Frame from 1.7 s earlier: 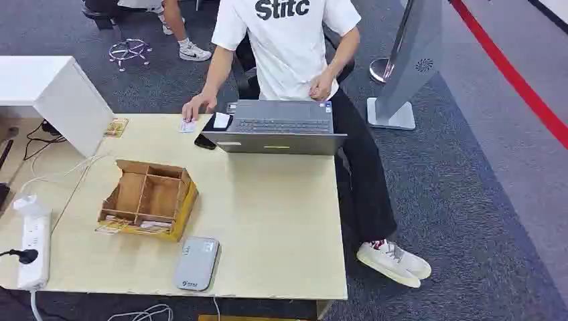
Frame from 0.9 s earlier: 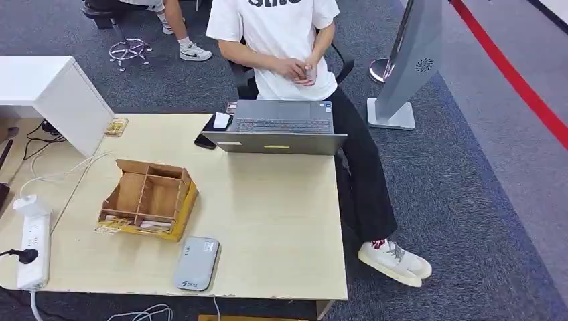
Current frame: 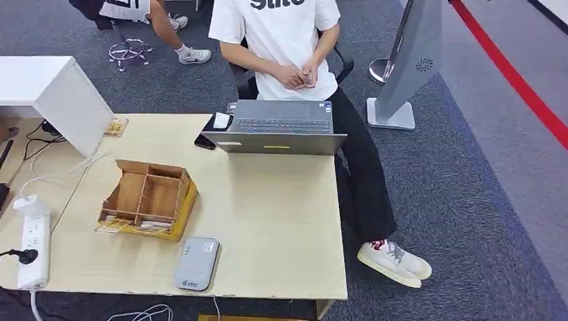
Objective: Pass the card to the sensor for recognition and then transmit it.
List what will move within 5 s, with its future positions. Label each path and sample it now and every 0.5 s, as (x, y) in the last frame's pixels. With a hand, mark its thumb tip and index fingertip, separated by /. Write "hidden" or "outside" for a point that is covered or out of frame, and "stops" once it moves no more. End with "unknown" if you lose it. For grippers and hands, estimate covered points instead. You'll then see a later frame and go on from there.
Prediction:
white ID card: (308, 78) (310, 80) (310, 81) (257, 77) (172, 134) (130, 141) (100, 133) (126, 163) (152, 192) (175, 223) (185, 247)
grey robot hand: outside outside outside (60, 223)/(2, 213) (104, 193)/(40, 145) (107, 166)/(73, 119) (96, 142)/(101, 108) (120, 170)/(127, 143) (144, 198)/(152, 178) (167, 226)/(177, 212) (179, 250)/(189, 237)
human hand on the left: (303, 75)/(304, 83) (303, 75)/(306, 85) (304, 71)/(303, 79) (255, 73)/(251, 81) (177, 125)/(163, 130) (136, 131)/(124, 133) (106, 122)/(98, 121) (180, 98)/(174, 101) (255, 75)/(250, 81) (301, 70)/(296, 77) (302, 85)/(297, 91)
human hand on the right: (304, 74)/(304, 85) (306, 74)/(308, 84) (310, 72)/(308, 84) (330, 83)/(326, 91) (354, 98)/(348, 102) (356, 105)/(355, 109) (353, 111)/(358, 114) (336, 98)/(338, 103) (318, 86)/(319, 92) (308, 80)/(307, 87) (308, 82)/(309, 90)

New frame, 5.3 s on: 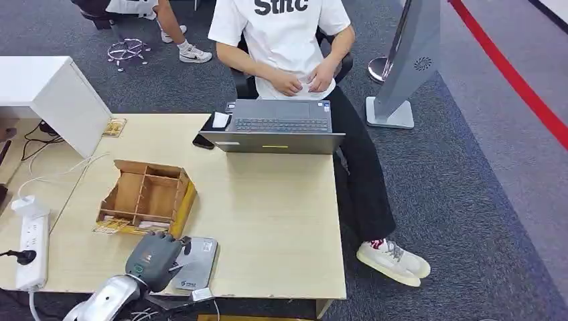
white ID card: (182, 255) (185, 240) (188, 225) (180, 208) (155, 189) (136, 173) (135, 167) (142, 150) (174, 138) stops
grey robot hand: (178, 258)/(187, 247) (181, 243)/(191, 231) (185, 228)/(194, 215) (177, 212)/(185, 198) (152, 193)/(158, 180) (132, 178)/(137, 165) (133, 175)/(136, 159) (140, 179)/(138, 145) (162, 220)/(165, 165) (157, 257)/(174, 206) (152, 254)/(167, 202)
human hand on the left: (301, 85)/(296, 92) (301, 86)/(296, 93) (300, 86)/(296, 94) (274, 90)/(272, 98) (210, 99)/(212, 108) (155, 116)/(157, 124) (137, 155)/(126, 154) (142, 139)/(130, 140) (193, 118)/(188, 121) (280, 73)/(280, 81) (290, 75)/(288, 82)
human hand on the right: (310, 82)/(310, 90) (309, 82)/(310, 90) (309, 82)/(310, 90) (311, 83)/(312, 91) (316, 83)/(316, 92) (322, 84)/(322, 93) (332, 88)/(332, 97) (327, 87)/(327, 96) (315, 76)/(314, 85) (313, 71)/(311, 79) (311, 73)/(309, 81)

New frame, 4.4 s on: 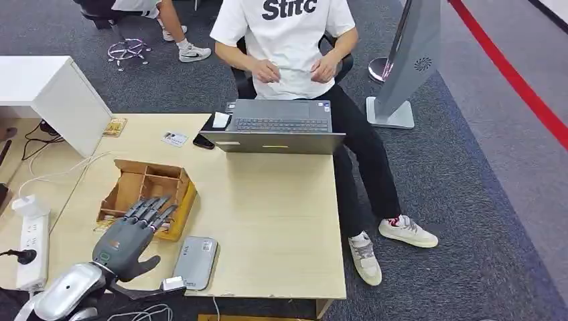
grey robot hand: (158, 258)/(175, 207) (153, 254)/(169, 203) (148, 251)/(163, 199) (145, 248)/(158, 197) (143, 248)/(155, 196) (137, 240)/(144, 216) (135, 233)/(139, 224) (138, 219)/(141, 200) (135, 234)/(141, 184) (135, 234)/(140, 182) (138, 240)/(145, 189)
human hand on the left: (278, 73)/(278, 81) (288, 74)/(287, 82) (299, 76)/(296, 83) (305, 77)/(301, 84) (304, 77)/(301, 84) (304, 85)/(299, 93) stops
human hand on the right: (313, 70)/(311, 79) (311, 72)/(309, 81) (309, 75)/(307, 82) (308, 76)/(306, 83) (308, 76)/(306, 83) (307, 83)/(306, 90) stops

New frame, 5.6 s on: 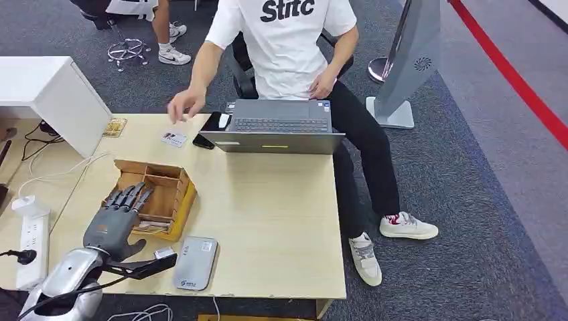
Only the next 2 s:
thin beige paper card: (155, 226) (155, 226) (152, 224) (141, 191) (130, 158)
grey robot hand: (144, 241)/(152, 190) (145, 236)/(149, 196) (139, 225)/(145, 216) (129, 188)/(135, 180) (118, 151)/(126, 144)
human hand on the left: (191, 115)/(178, 121) (160, 159)/(143, 161) (161, 160)/(143, 161) (150, 149)/(136, 155) (140, 139)/(130, 148)

